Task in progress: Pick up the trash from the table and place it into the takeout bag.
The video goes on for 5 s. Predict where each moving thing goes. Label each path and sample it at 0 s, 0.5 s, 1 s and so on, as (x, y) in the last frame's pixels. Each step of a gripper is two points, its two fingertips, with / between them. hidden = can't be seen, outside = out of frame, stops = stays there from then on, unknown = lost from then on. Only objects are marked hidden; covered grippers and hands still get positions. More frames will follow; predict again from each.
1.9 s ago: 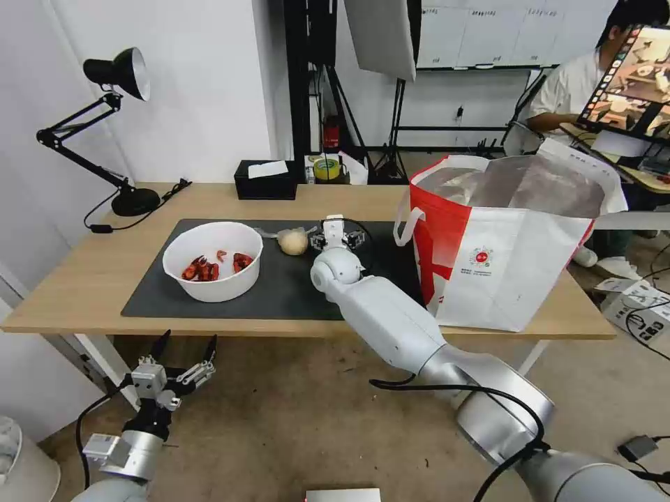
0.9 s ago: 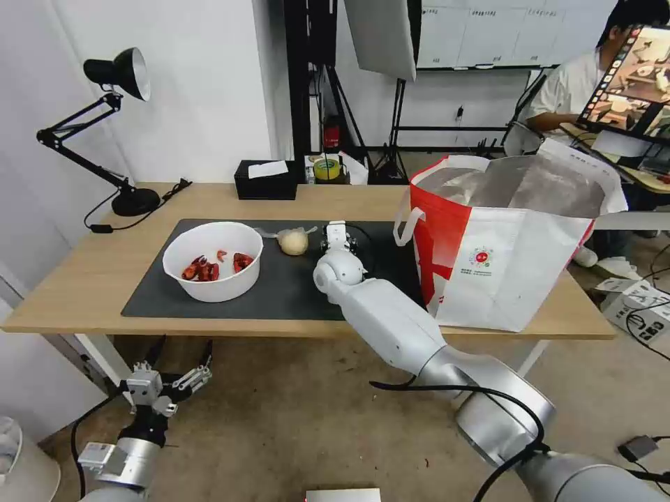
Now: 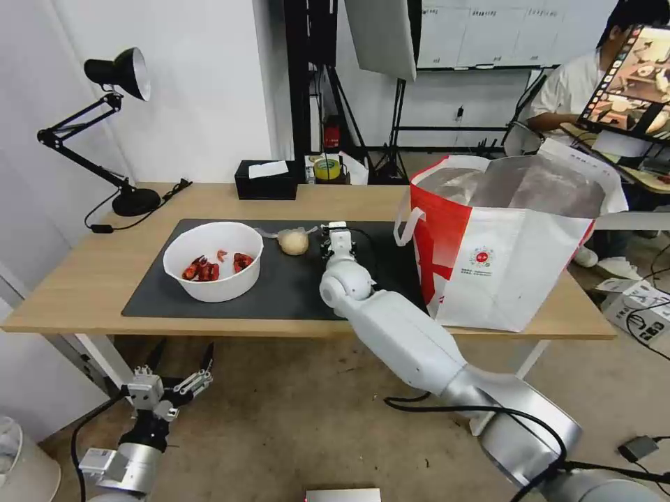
crumpled white tissue: (333, 231) (333, 226) (390, 177) (460, 153) (508, 154) hidden hidden hidden hidden hidden hidden
robot's left gripper: (164, 343)/(214, 346) (166, 346)/(215, 349) (163, 346)/(213, 350) (172, 348)/(221, 353) (180, 341)/(229, 348) (178, 340)/(227, 347) (176, 340)/(225, 346) (174, 339)/(224, 344) (171, 343)/(221, 348) (172, 349)/(221, 353) (172, 351)/(221, 355)
robot's right gripper: (337, 236)/(337, 236) (335, 234)/(335, 234) (375, 192)/(375, 192) (487, 150)/(487, 150) (508, 166)/(505, 166) (514, 168)/(480, 168) (481, 159)/(427, 162) (412, 223)/(367, 243) (448, 284)/(400, 302) (456, 352)/(407, 363) (447, 357)/(399, 368)

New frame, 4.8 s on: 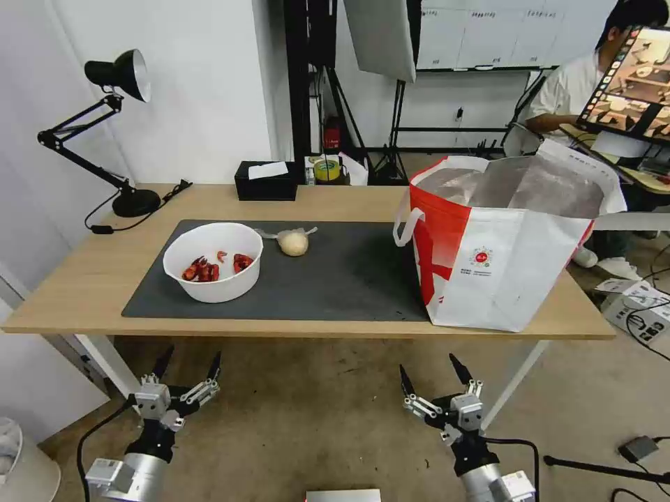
bun in clear plastic bag: (292, 241) (292, 241) (292, 241) (291, 240) (291, 240) (290, 240) (290, 240) (290, 240) (290, 235) (286, 222) (339, 174)
robot's left gripper: (171, 350)/(220, 354) (173, 352)/(222, 356) (172, 354)/(221, 358) (166, 355)/(215, 358) (163, 357)/(212, 359) stops
robot's right gripper: (450, 357)/(402, 368) (429, 345)/(382, 358) (375, 275)/(332, 294) (340, 217)/(302, 230) (311, 213)/(276, 225) (309, 227)/(277, 241) (310, 231)/(278, 246) (313, 235)/(281, 249) (306, 238)/(290, 246) (297, 226)/(295, 227) (345, 185)/(343, 186)

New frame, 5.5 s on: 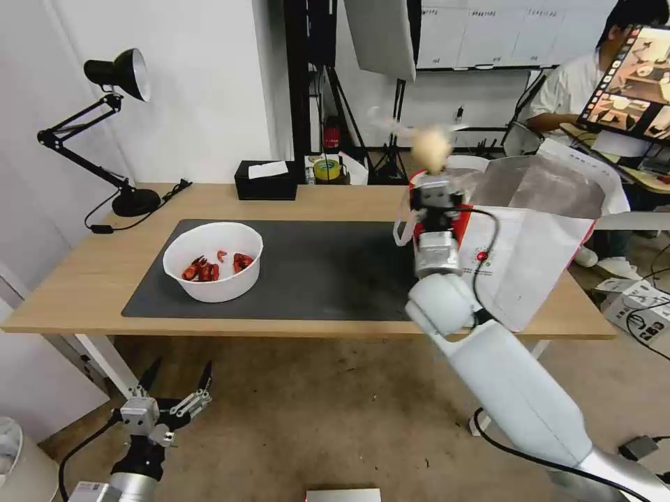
bun in clear plastic bag: (428, 146) (466, 148) (504, 150) (498, 156) hidden hidden hidden hidden hidden hidden hidden
robot's left gripper: (159, 361)/(211, 363) (161, 359)/(213, 362) (166, 358)/(218, 362) (164, 359)/(217, 362) (164, 357)/(217, 361) (163, 357)/(216, 360) (157, 352)/(211, 355) (155, 348)/(209, 351) (158, 345)/(211, 349) (164, 348)/(216, 352) (165, 350)/(217, 354)
robot's right gripper: (427, 155)/(425, 155) (489, 155)/(486, 155) (509, 164)/(507, 164) (513, 172)/(495, 171) (529, 174)/(477, 173) (529, 176)/(467, 174) (486, 171)/(428, 174) (454, 220)/(403, 233) (461, 305)/(411, 320) (463, 338)/(413, 349) (468, 344)/(418, 353)

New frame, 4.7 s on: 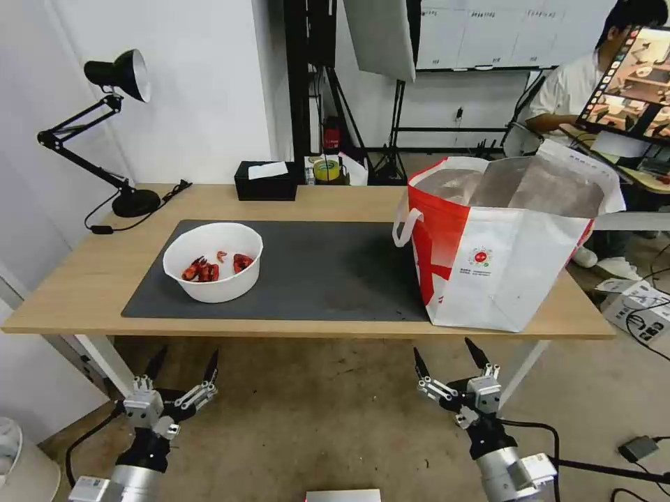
white bowl with crayfish shells: (214, 261) (214, 261) (214, 261) (214, 261) (214, 261) (214, 261) (214, 261) (214, 261) (214, 261) (215, 262) (229, 246)
robot's left gripper: (165, 349)/(217, 353) (165, 350)/(217, 354) (161, 339)/(214, 343) (148, 260)/(197, 263) (127, 239)/(174, 238) (139, 256)/(180, 250) (148, 261)/(187, 254) (152, 267)/(191, 260) (163, 266)/(188, 261) (178, 269)/(181, 268) (190, 253)/(190, 253)

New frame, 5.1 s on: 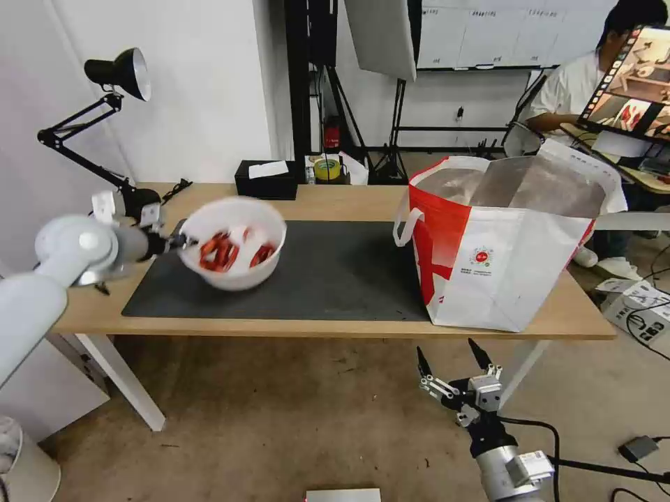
white bowl with crayfish shells: (232, 243) (313, 169) (406, 133) (469, 132) (489, 154) (499, 181) hidden hidden hidden hidden hidden
robot's left gripper: (197, 240)/(197, 240) (269, 159)/(269, 159) (362, 122)/(362, 122) (415, 123)/(416, 123) (429, 134)/(430, 134) (450, 166)/(450, 166) (444, 185)/(464, 187) (429, 176)/(478, 180) (369, 138)/(415, 154) (287, 176)/(328, 194) (235, 228)/(278, 242)

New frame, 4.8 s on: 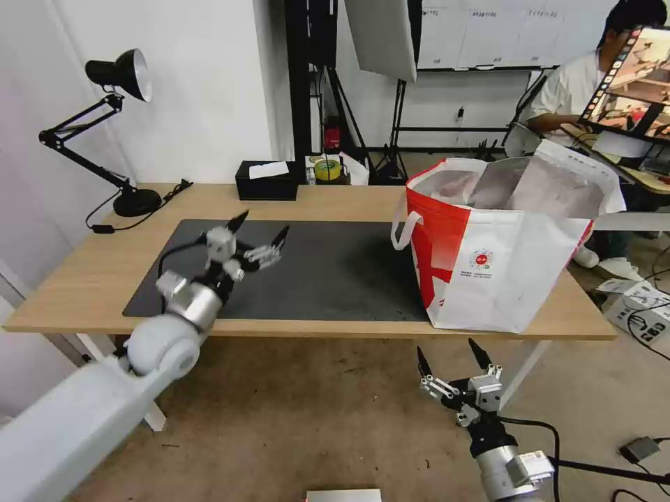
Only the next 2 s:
robot's left gripper: (249, 210)/(291, 226) (218, 237)/(261, 250) (154, 281)/(203, 289) (139, 329)/(187, 331) (135, 346)/(184, 346)

